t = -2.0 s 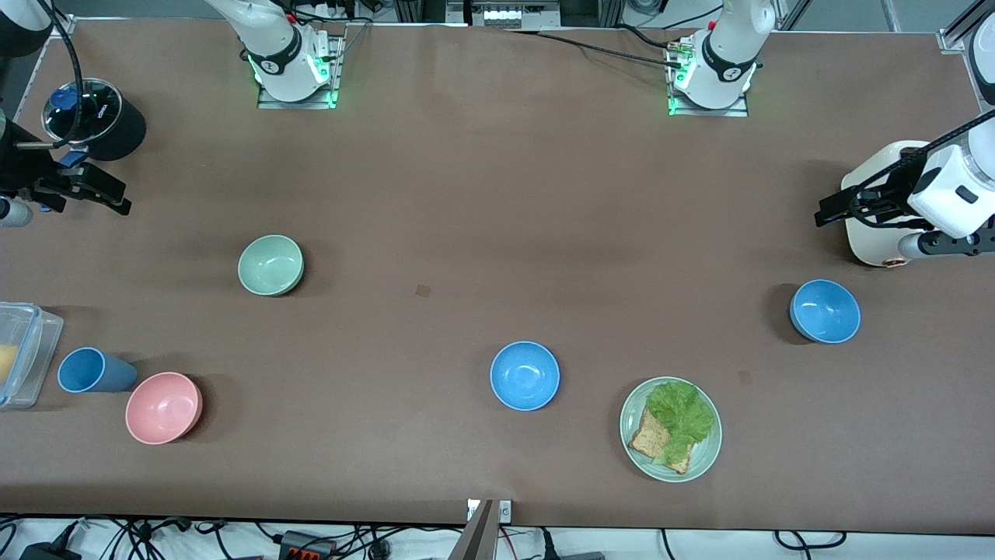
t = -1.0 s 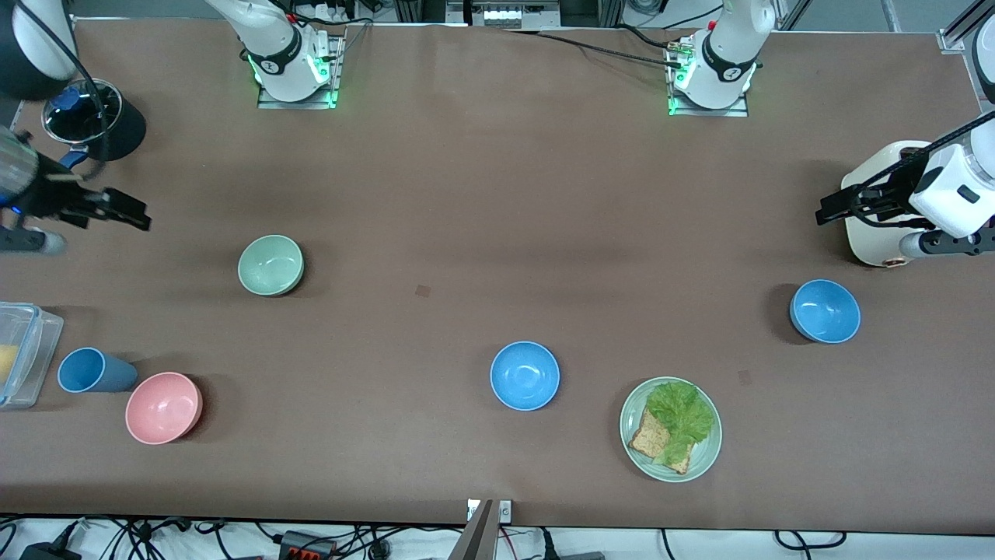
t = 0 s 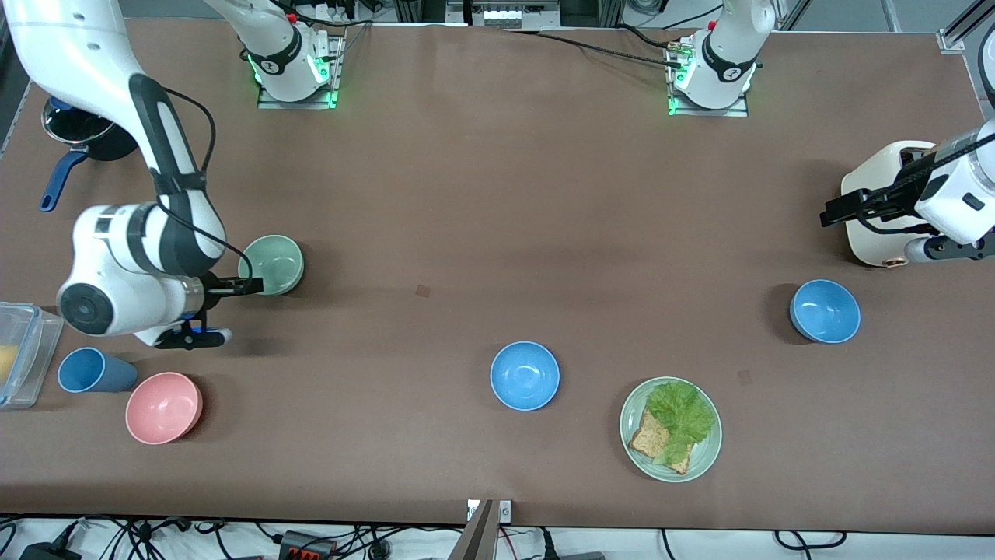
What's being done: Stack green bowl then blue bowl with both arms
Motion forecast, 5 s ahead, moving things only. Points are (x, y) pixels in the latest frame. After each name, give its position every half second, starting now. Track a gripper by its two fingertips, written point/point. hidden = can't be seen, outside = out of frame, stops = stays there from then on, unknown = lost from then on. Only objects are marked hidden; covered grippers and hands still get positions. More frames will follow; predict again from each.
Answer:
green bowl: (271, 264) (271, 264) (271, 264) (320, 258) (372, 248) (426, 235) (480, 221) (499, 216) stops
blue bowl: (824, 311) (824, 311) (824, 311) (824, 311) (820, 308) (811, 300) (801, 292) (733, 275) (631, 251) (530, 211) (501, 198)
robot's left gripper: (825, 220)/(880, 215) (853, 248)/(904, 237) (843, 307)/(888, 298) (839, 316)/(879, 310) (846, 315)/(859, 313) (850, 312)/(852, 312) (841, 291)/(843, 291) (787, 277)/(789, 277) (664, 242)/(667, 242) (555, 196)/(557, 195) (534, 188)/(536, 188)
robot's right gripper: (216, 283)/(258, 282) (226, 265)/(265, 265) (242, 261)/(262, 261) (253, 262)/(255, 262) (381, 247)/(383, 247) (467, 219)/(469, 219) (461, 223)/(478, 223) (318, 256)/(368, 265) (192, 289)/(239, 302) (74, 275)/(131, 284) (42, 250)/(103, 255)

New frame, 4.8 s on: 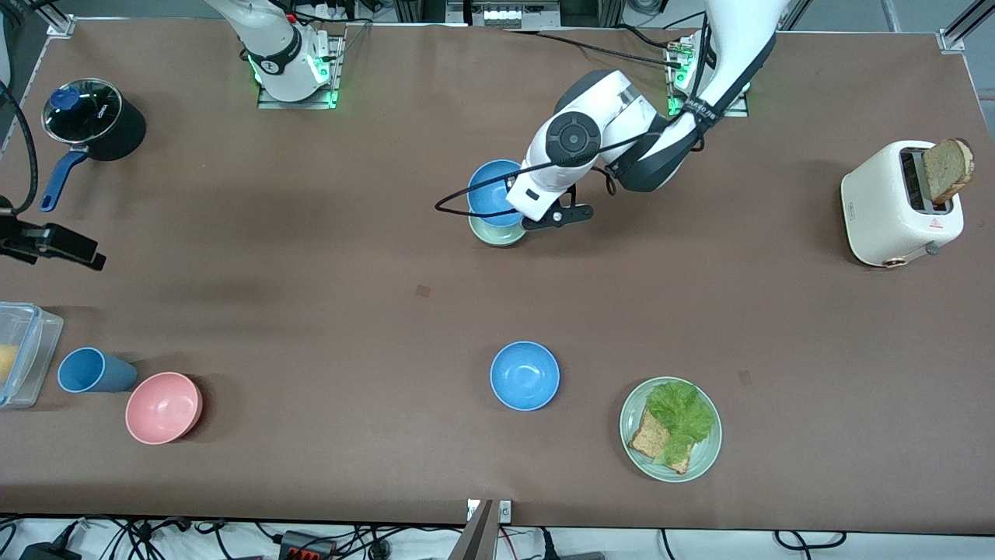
blue bowl: (501, 193) (502, 210) stops
robot's left gripper: (533, 184)/(535, 184) (536, 201)/(539, 200) (535, 205)/(538, 205) (540, 213)/(555, 210) (586, 228)/(605, 221) (698, 262)/(747, 251) (813, 248)/(868, 236) (810, 241)/(868, 231) (820, 257)/(879, 246) (831, 220)/(891, 205) (821, 216)/(881, 204)
robot's right gripper: (40, 258)/(100, 264) (52, 231)/(111, 236) (57, 216)/(117, 221) stops

